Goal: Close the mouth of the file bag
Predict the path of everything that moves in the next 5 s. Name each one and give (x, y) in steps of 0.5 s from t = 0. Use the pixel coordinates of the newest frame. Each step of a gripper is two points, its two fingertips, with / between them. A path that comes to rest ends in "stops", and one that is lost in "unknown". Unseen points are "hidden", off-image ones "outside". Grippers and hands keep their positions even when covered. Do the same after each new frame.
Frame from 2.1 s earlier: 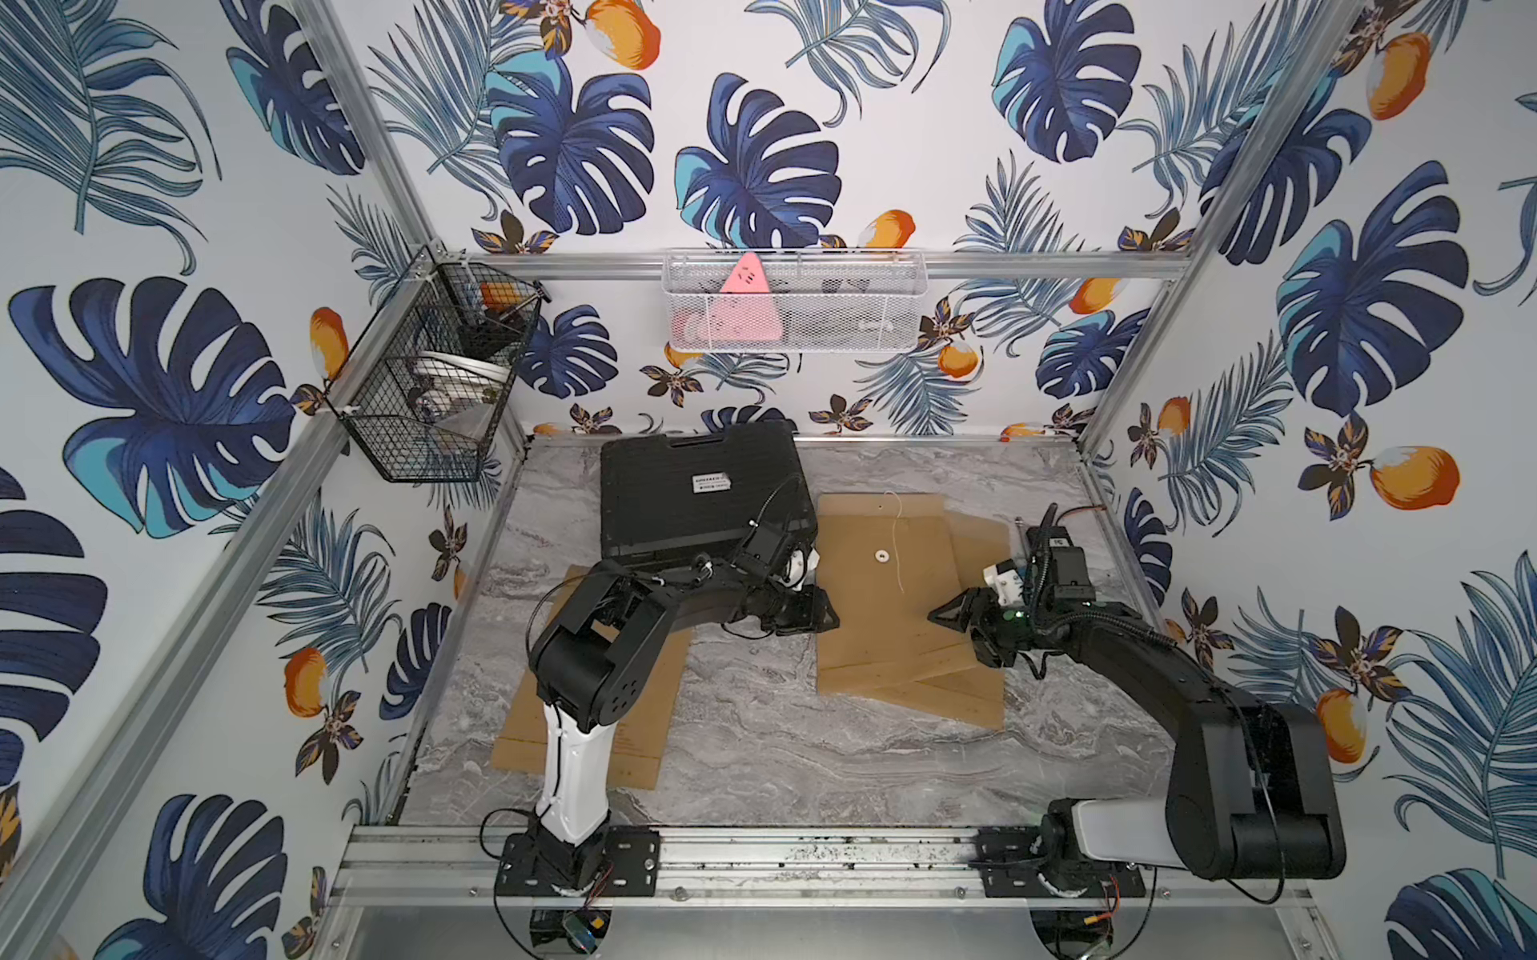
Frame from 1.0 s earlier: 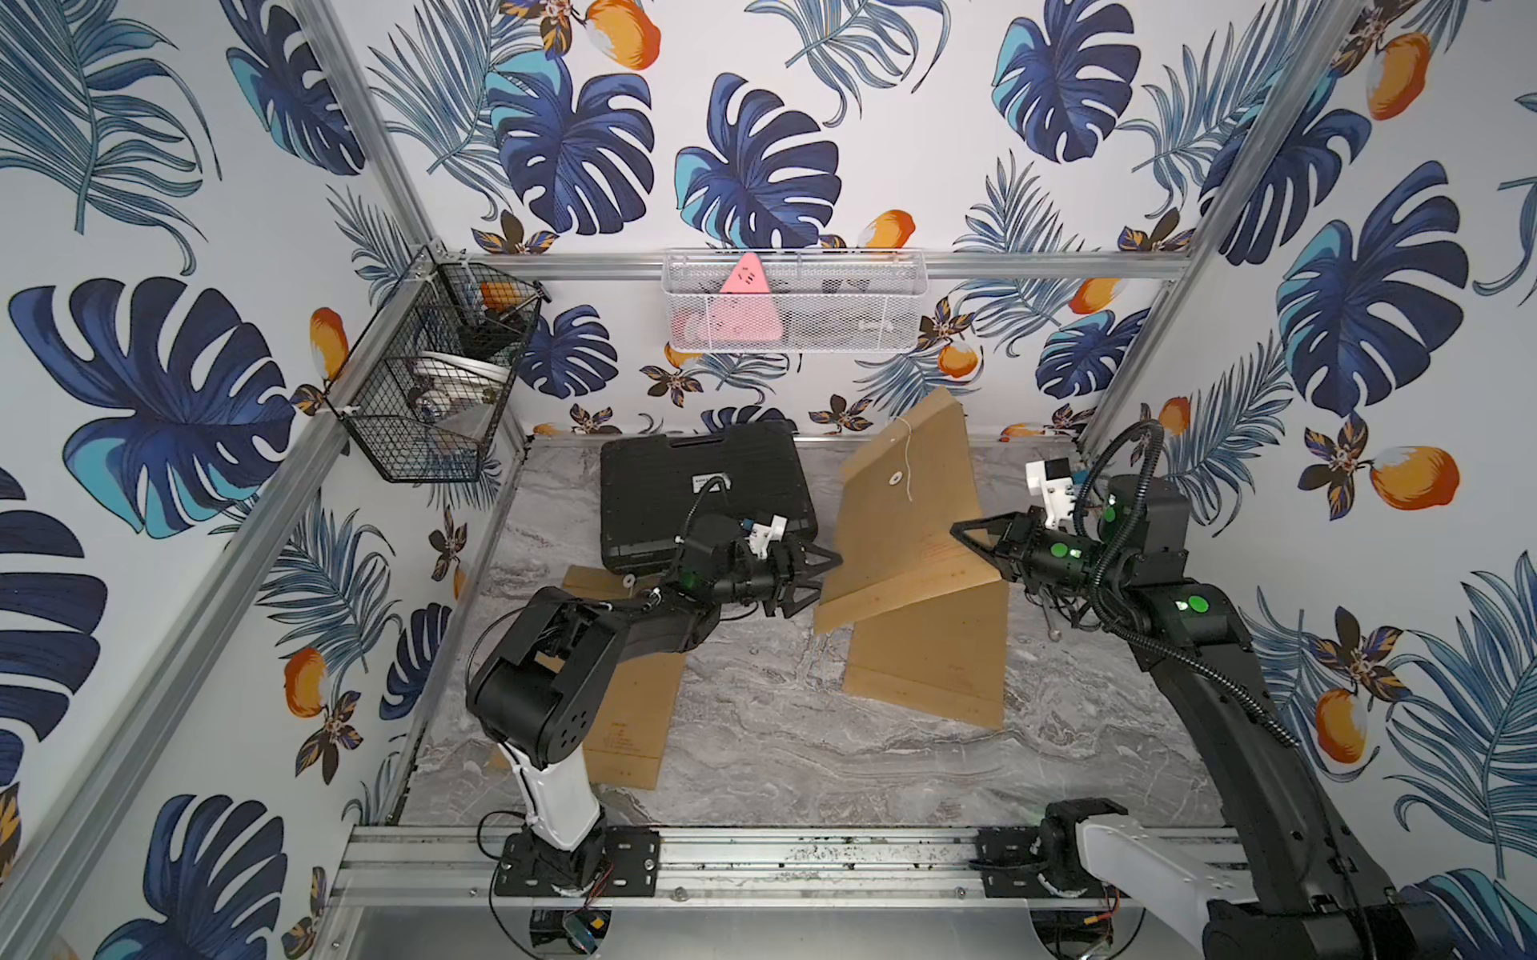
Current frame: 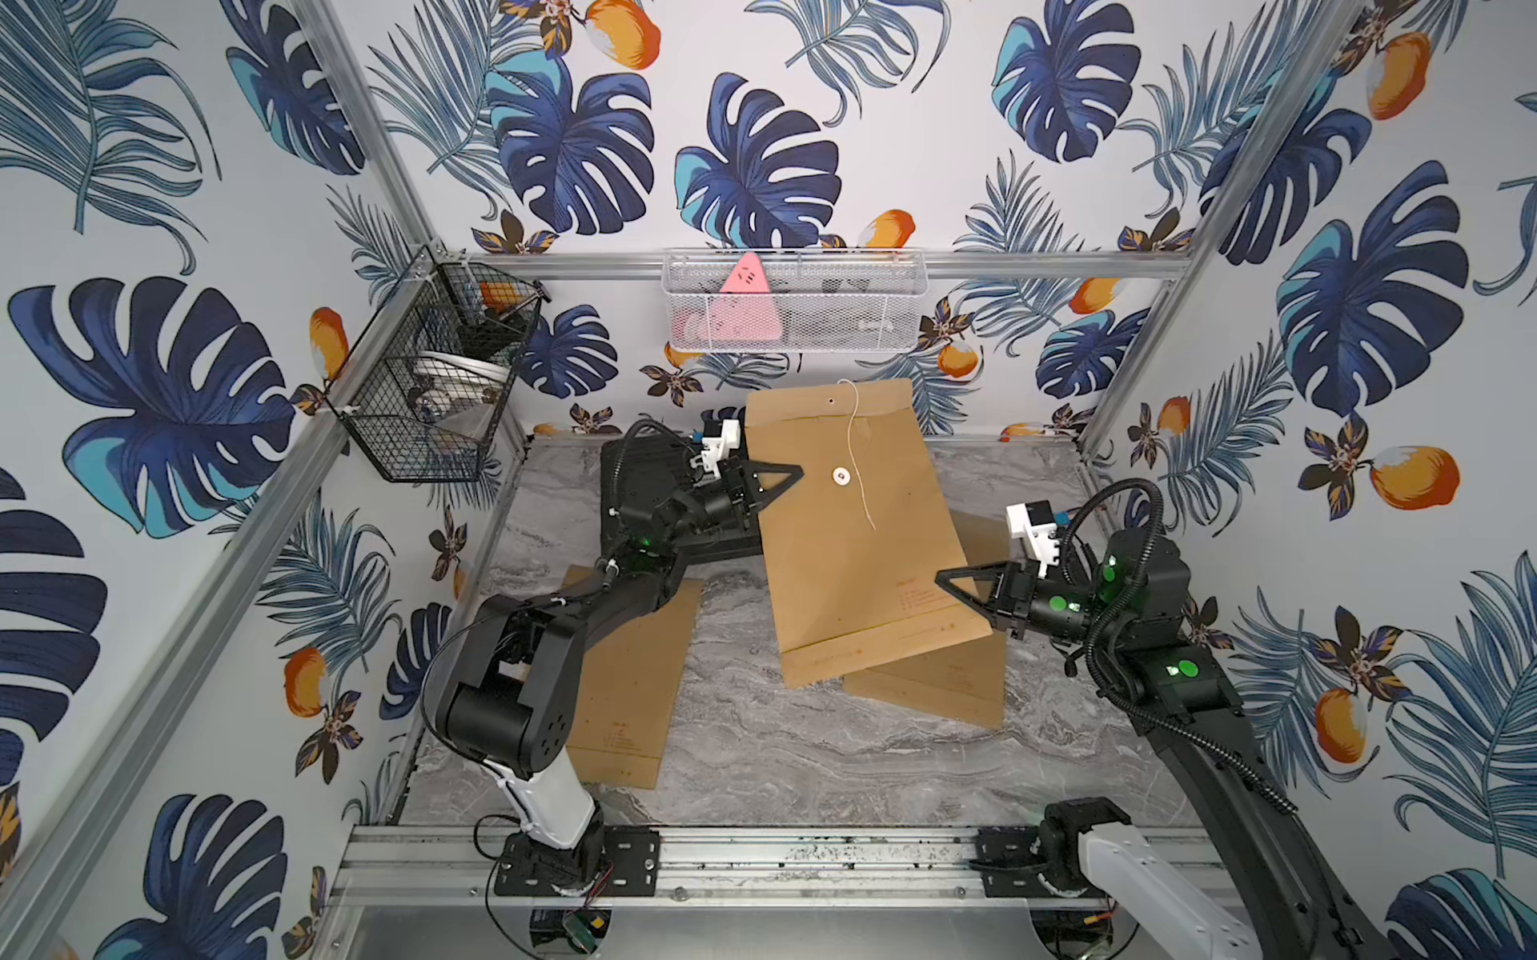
brown paper file bag: (862, 528) (834, 518) (822, 551) (826, 532) (829, 509) (843, 498) (846, 494) (847, 506) stops
robot's left gripper: (800, 472)/(800, 470) (797, 457)/(797, 457) (811, 499)/(812, 499) (815, 482)/(816, 482) (815, 454)/(816, 454) (852, 460)/(853, 460) (860, 468)/(860, 469) (854, 463)/(855, 464) stops
robot's right gripper: (936, 578)/(936, 579) (958, 504)/(976, 526) (956, 437)/(978, 459) (927, 475)/(951, 493) (878, 538)/(899, 545) (860, 504)/(883, 505) (870, 495)/(883, 494) (874, 505)/(875, 505) (851, 550)/(852, 550) (802, 588)/(803, 587) (770, 608)/(771, 608)

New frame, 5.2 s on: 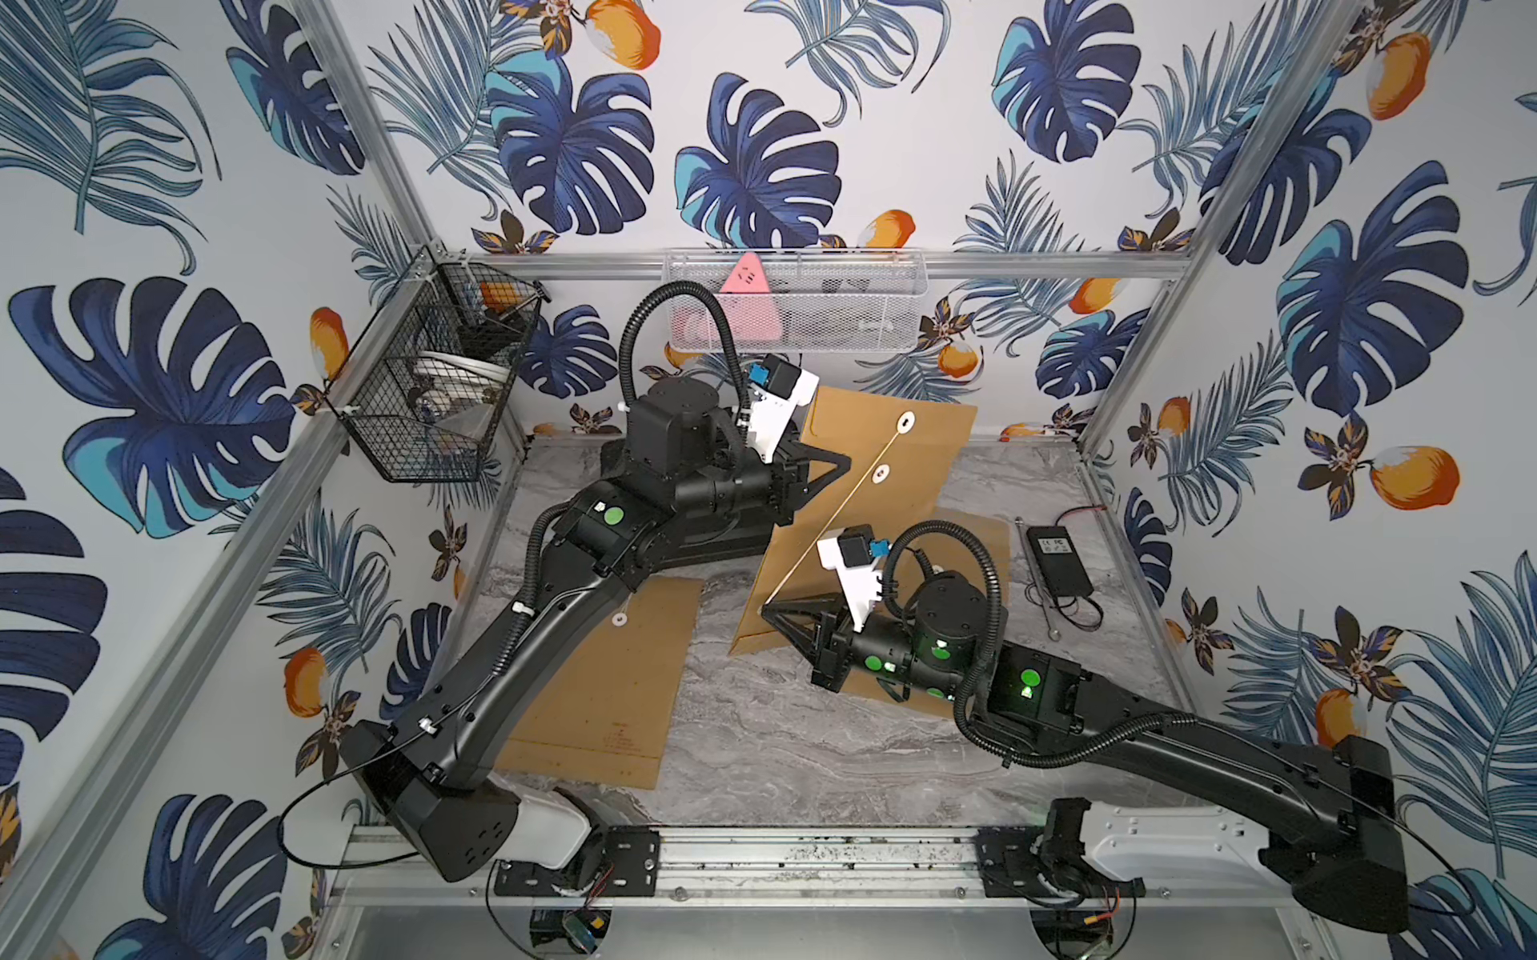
brown paper file bag: (853, 518) (855, 510) (857, 499) (829, 473) (838, 472) (843, 466) (844, 467) (835, 482) (822, 512) (816, 530) (807, 550)
robot's left gripper: (846, 460)/(847, 461) (852, 462)/(853, 463) (851, 461)/(852, 462) (811, 417)/(812, 418) (830, 423)/(831, 424) (837, 425)/(838, 426) (842, 429)/(843, 430) (837, 446)/(837, 447) (810, 463)/(811, 463) (808, 474)/(808, 475) (806, 494)/(807, 494)
robot's right gripper: (764, 611)/(765, 610) (771, 617)/(771, 617) (811, 590)/(812, 590) (823, 611)/(843, 598) (831, 555)/(855, 546) (842, 528)/(845, 527) (838, 526)/(839, 526) (868, 515)/(868, 515) (913, 495)/(914, 495) (933, 489)/(934, 489) (948, 469)/(949, 469)

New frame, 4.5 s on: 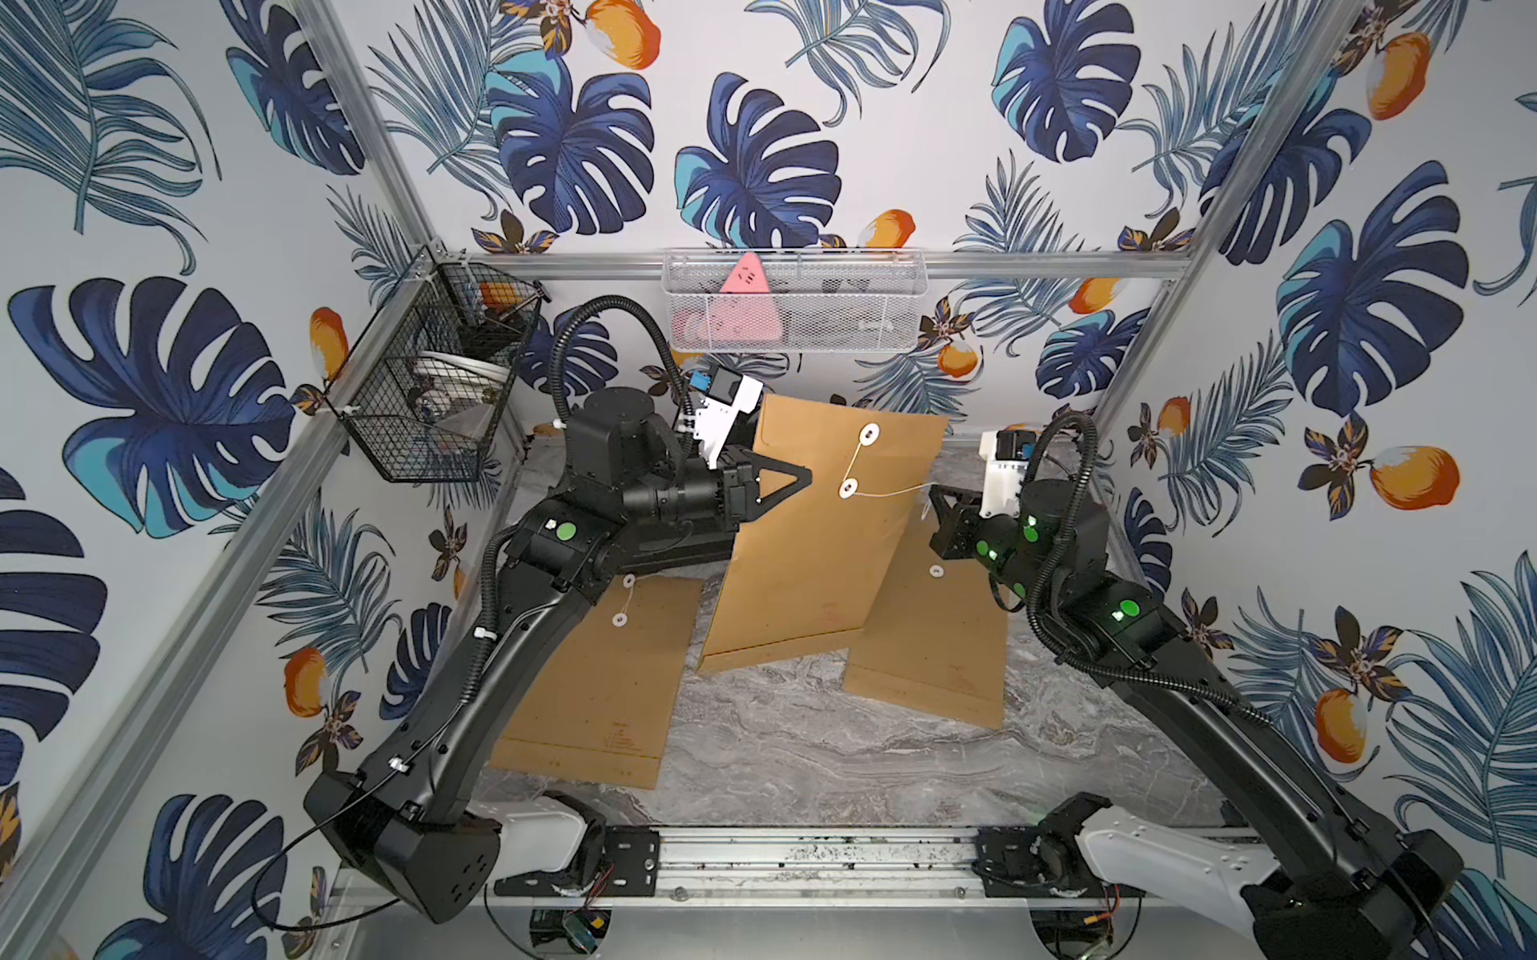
brown paper file bag: (816, 530) (807, 550) (816, 586) (829, 602) (829, 605) (824, 603) (816, 598) (808, 591) (800, 583) (806, 571) (808, 562)
robot's left gripper: (808, 474)/(808, 475) (806, 494)/(807, 494) (825, 530)/(826, 531) (834, 549)/(834, 549) (835, 550)/(836, 550) (828, 550)/(829, 550) (811, 537)/(812, 538) (809, 529)/(810, 529) (810, 524)/(811, 524) (812, 514)/(813, 514) (813, 504)/(814, 504)
robot's right gripper: (933, 489)/(934, 489) (948, 470)/(949, 470) (922, 461)/(923, 461) (909, 464)/(911, 464) (867, 477)/(869, 476) (885, 475)/(886, 475) (879, 491)/(880, 490) (852, 516)/(853, 516) (821, 539)/(822, 539) stops

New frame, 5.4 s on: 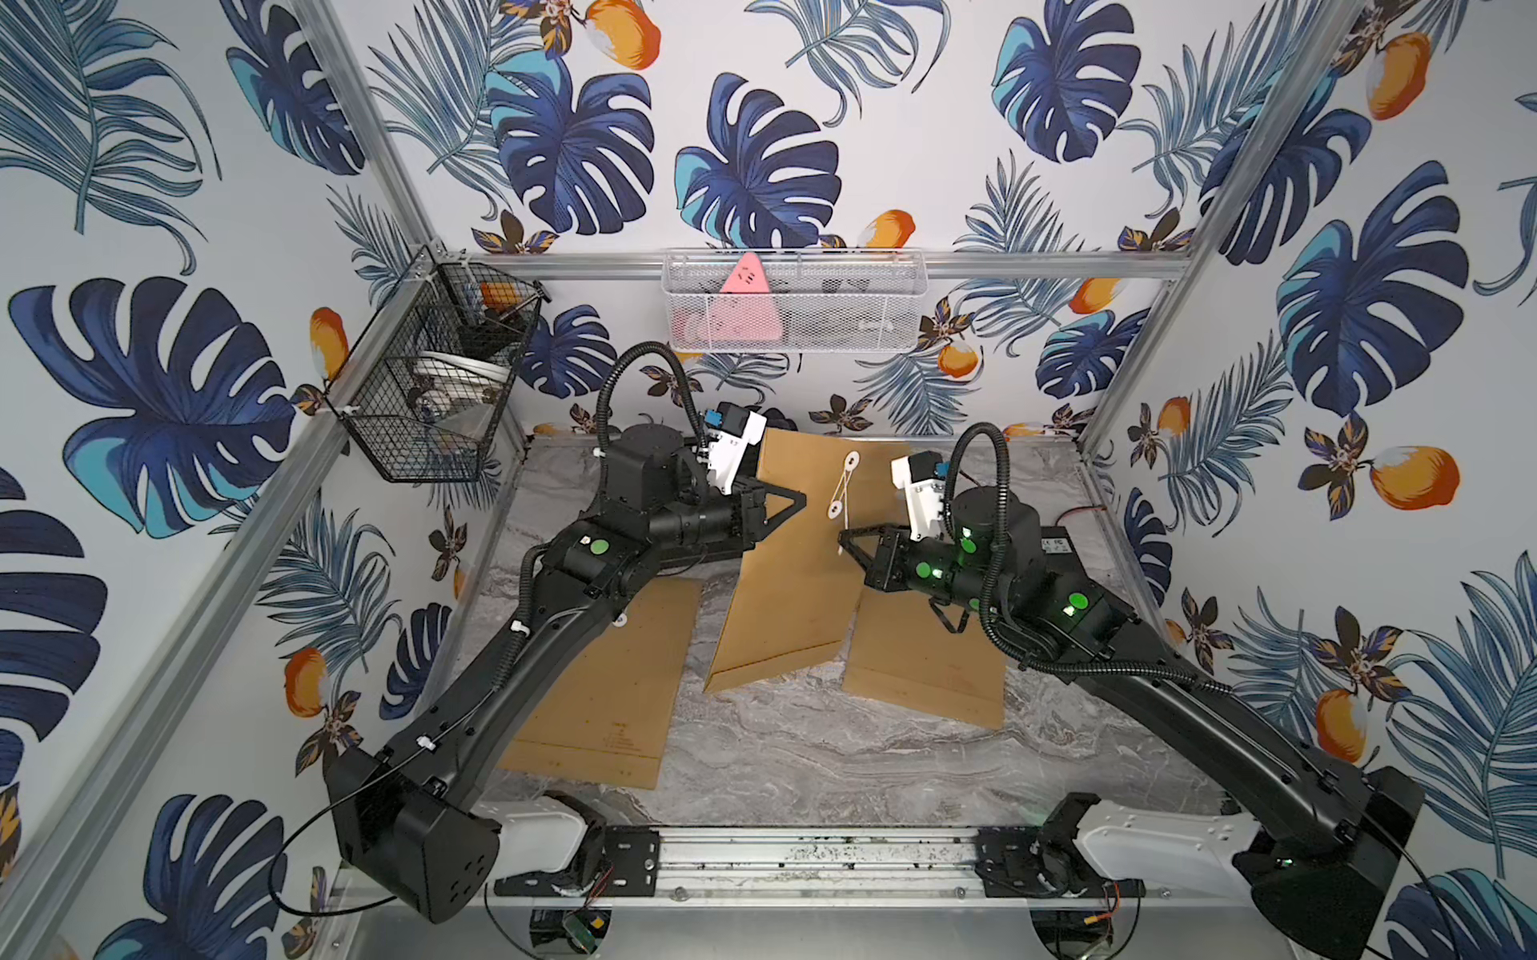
brown paper file bag: (804, 557) (807, 563) (809, 570) (807, 582) (805, 592) (809, 598) (809, 592) (806, 587) (804, 583) (804, 572) (803, 564)
robot's left gripper: (802, 498)/(804, 498) (807, 507)/(808, 507) (807, 515)/(807, 516) (805, 524)/(806, 525) (809, 536)/(810, 537) (817, 545)/(818, 546) (817, 534)/(817, 535) (816, 531)/(817, 531) (812, 530)/(813, 530) (805, 522)/(806, 523) (801, 500)/(801, 501)
robot's right gripper: (840, 537)/(841, 537) (867, 522)/(868, 522) (885, 510)/(886, 510) (901, 495)/(902, 495) (897, 484)/(898, 484) (864, 492)/(865, 492) (849, 530)/(849, 530) (851, 536)/(853, 537) (862, 529)/(862, 529) (860, 525)/(868, 529) (868, 562)/(897, 572)

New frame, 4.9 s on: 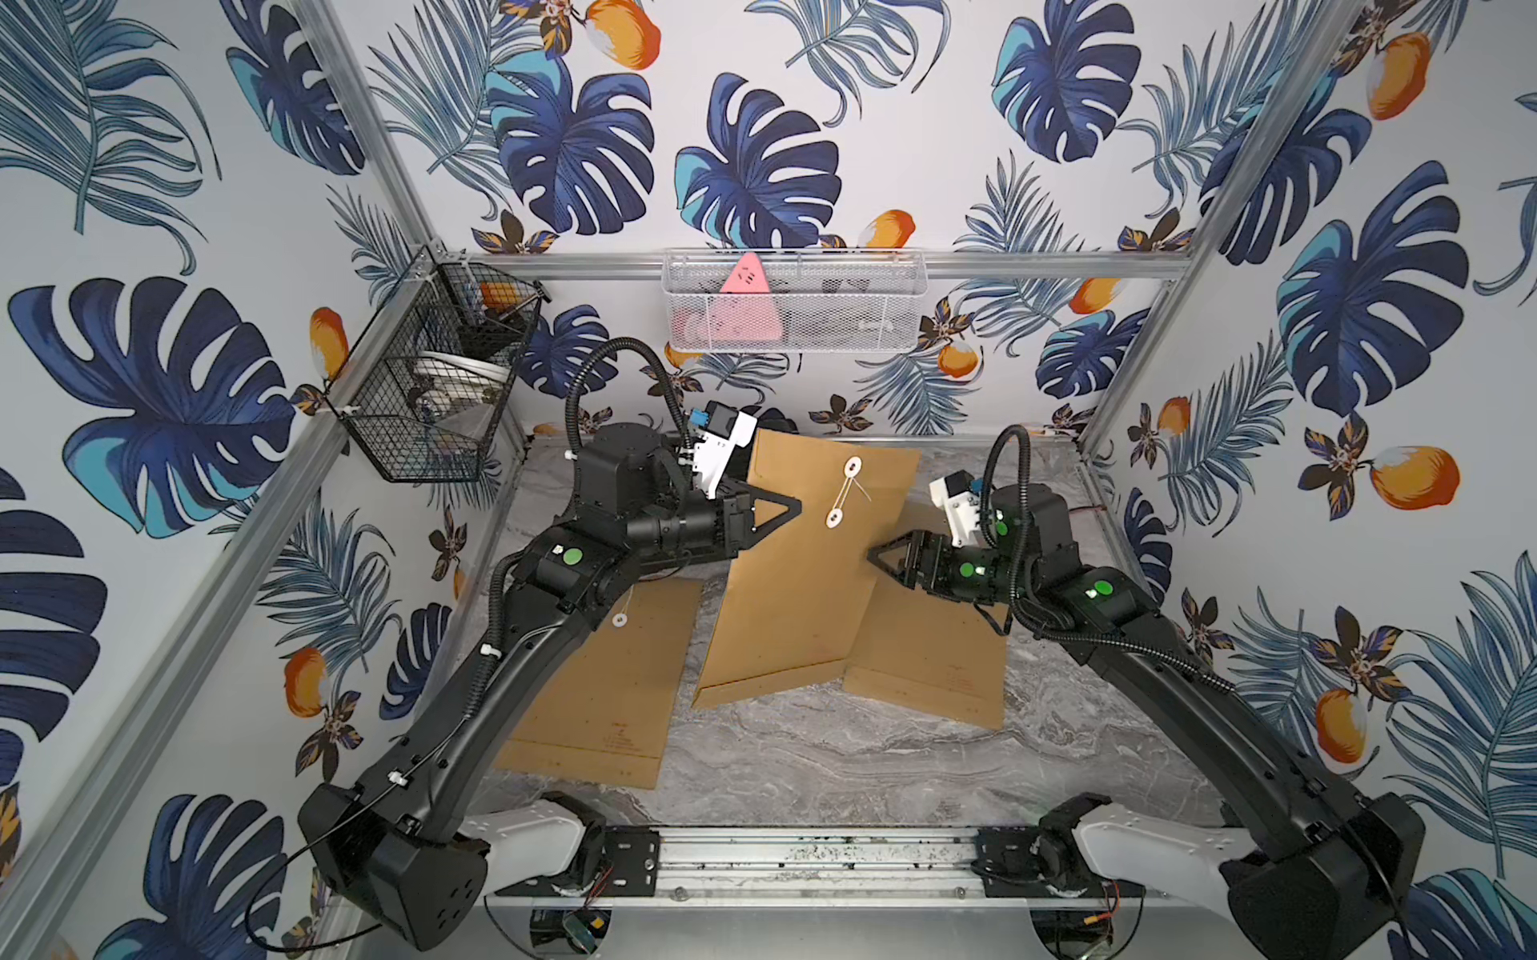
brown paper file bag: (804, 564) (799, 564) (788, 586) (776, 630) (766, 665) stops
brown paper file bag: (934, 607) (934, 607) (934, 607) (934, 607) (934, 607) (934, 607) (934, 605) (934, 595) (937, 585) (935, 544) (881, 506)
robot's left gripper: (798, 505)/(799, 505) (791, 485)/(791, 485) (735, 515)/(746, 512) (665, 538)/(694, 529) (732, 512)/(762, 511) (854, 590)/(883, 601) (867, 636)/(882, 642) (879, 634)/(882, 636) (876, 634)/(882, 636) (796, 556)/(820, 548) (818, 545)/(821, 514)
robot's right gripper: (871, 553)/(899, 563) (860, 580)/(867, 585) (864, 604)/(864, 605) (845, 667)/(846, 668) (861, 625)/(883, 647) (977, 643)/(1022, 689) (971, 684)/(1010, 728) (961, 647)/(983, 680) (961, 640)/(966, 649) (972, 562)/(973, 563) (932, 549)/(933, 549)

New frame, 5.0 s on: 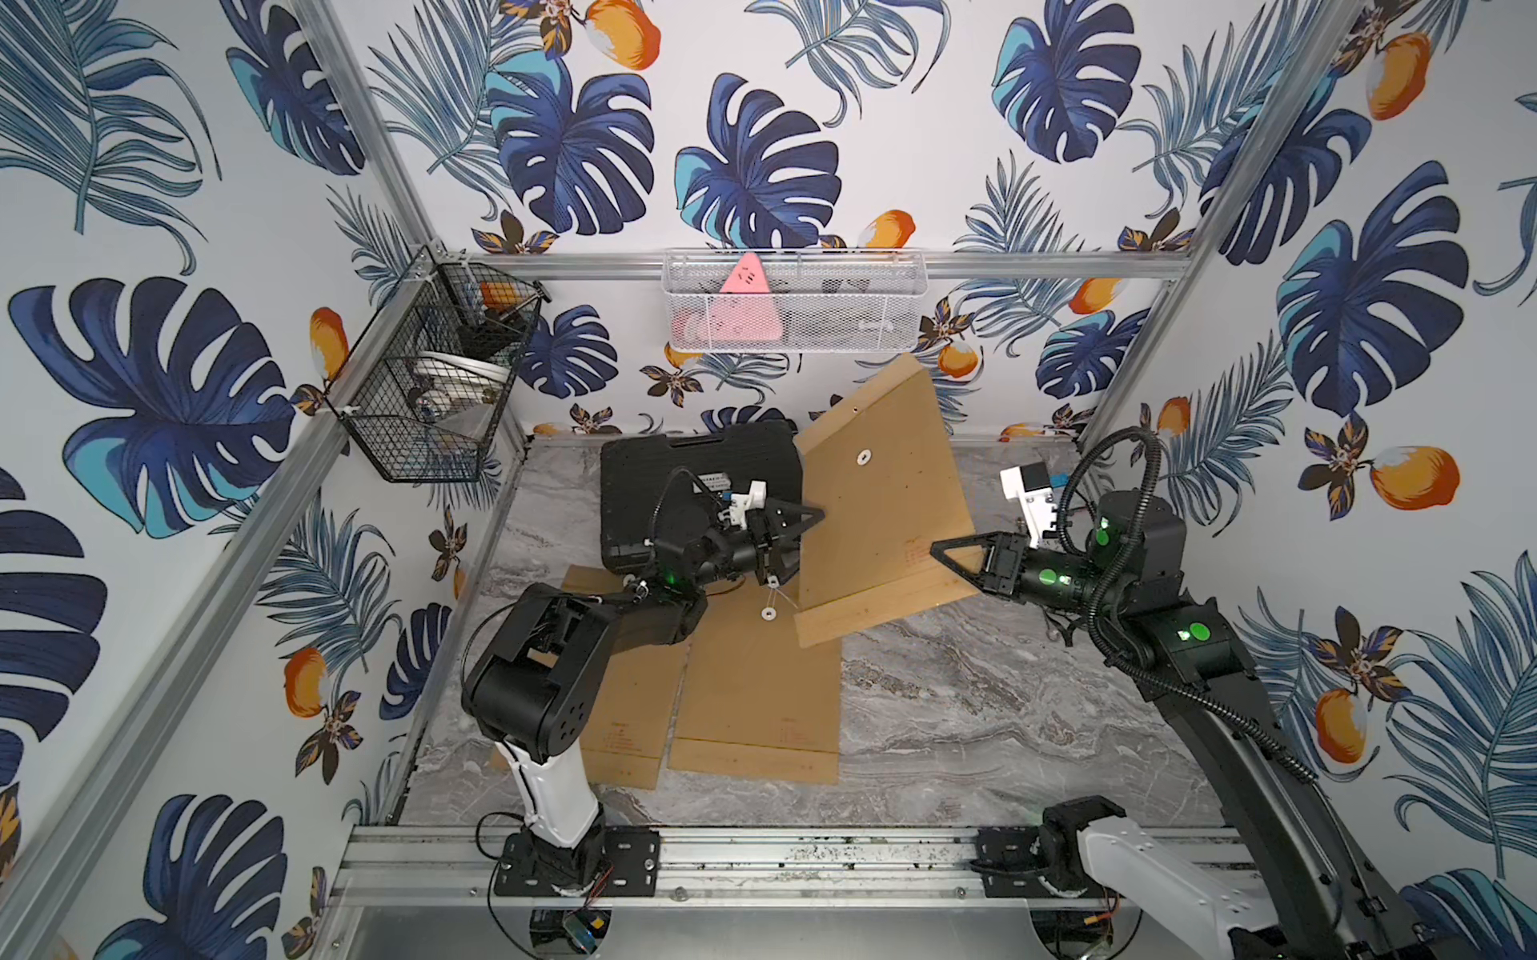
brown paper file bag: (881, 506) (855, 518) (817, 504) (804, 502) (804, 562) (801, 574) (800, 541) (803, 514) (813, 516) (822, 518) (829, 518)
robot's left gripper: (818, 545)/(821, 514) (791, 471)/(789, 463) (771, 446)/(771, 445) (832, 502)/(832, 503) (829, 542)/(829, 544) (824, 535)/(825, 537) (809, 492)/(810, 493) (816, 464)/(817, 465) (832, 469)/(833, 471) stops
robot's right gripper: (932, 548)/(933, 549) (928, 580)/(929, 580) (936, 565)/(948, 587) (1004, 429)/(1029, 460) (921, 464)/(950, 480) (875, 525)/(911, 528) (983, 500)/(1016, 519) (917, 551)/(939, 556) (893, 544)/(907, 541) (918, 558)/(932, 556) (889, 562)/(901, 558)

